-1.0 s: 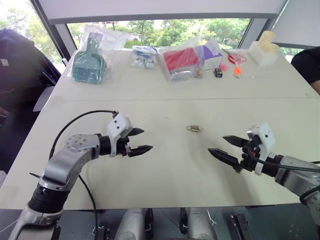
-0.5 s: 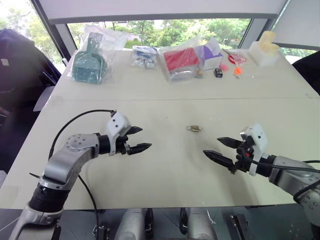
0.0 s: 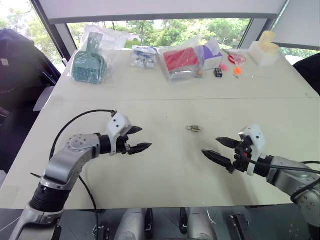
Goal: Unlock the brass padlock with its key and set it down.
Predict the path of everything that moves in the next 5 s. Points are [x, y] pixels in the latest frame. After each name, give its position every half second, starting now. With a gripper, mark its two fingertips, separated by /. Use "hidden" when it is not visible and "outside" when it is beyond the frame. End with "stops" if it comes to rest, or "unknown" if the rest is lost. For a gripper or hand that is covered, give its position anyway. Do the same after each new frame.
brass padlock: [193, 128] [197, 129] [195, 128] [197, 129] [193, 122] [188, 112] [182, 103] [184, 99] [185, 96] [186, 92] [196, 82]
small key with ring: [201, 129] [205, 130] [203, 130] [205, 130] [202, 122] [198, 111] [194, 101] [195, 97] [196, 93] [197, 89] [209, 77]
left gripper: [142, 129]/[152, 144] [161, 108]/[166, 126] [193, 123]/[194, 139] [197, 124]/[200, 139] [194, 117]/[197, 129] [189, 108]/[191, 118] [183, 98]/[186, 107] [185, 95]/[187, 104] [187, 91]/[188, 100] [187, 86]/[189, 97] [197, 76]/[199, 87]
right gripper: [215, 139]/[202, 151] [224, 137]/[209, 148] [236, 131]/[216, 136] [235, 130]/[215, 134] [222, 120]/[208, 123] [205, 107]/[198, 110] [189, 94]/[189, 97] [193, 92]/[194, 95] [199, 88]/[199, 91] [203, 82]/[204, 85] [199, 85]/[199, 88]

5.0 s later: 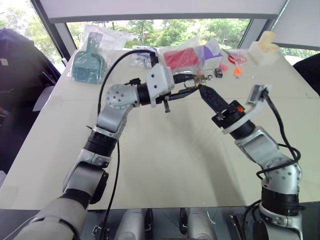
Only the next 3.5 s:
brass padlock: [196, 82] [197, 86] [195, 87] [195, 88] [189, 91] [182, 93] [193, 113] [193, 120]
small key with ring: [209, 77] [210, 80] [209, 82] [207, 83] [201, 85] [196, 89] [203, 115] [202, 122]
left gripper: [197, 76]/[199, 87] [198, 79]/[199, 91] [191, 83]/[196, 105] [177, 69]/[188, 92] [178, 72]/[188, 94] [177, 66]/[190, 89] [145, 100]/[155, 115] [149, 115]/[161, 128]
right gripper: [199, 85]/[199, 88] [198, 79]/[199, 84] [197, 81]/[198, 86] [196, 82]/[197, 86] [189, 85]/[190, 89] [185, 89]/[186, 94] [194, 110]/[195, 114] [189, 110]/[190, 115]

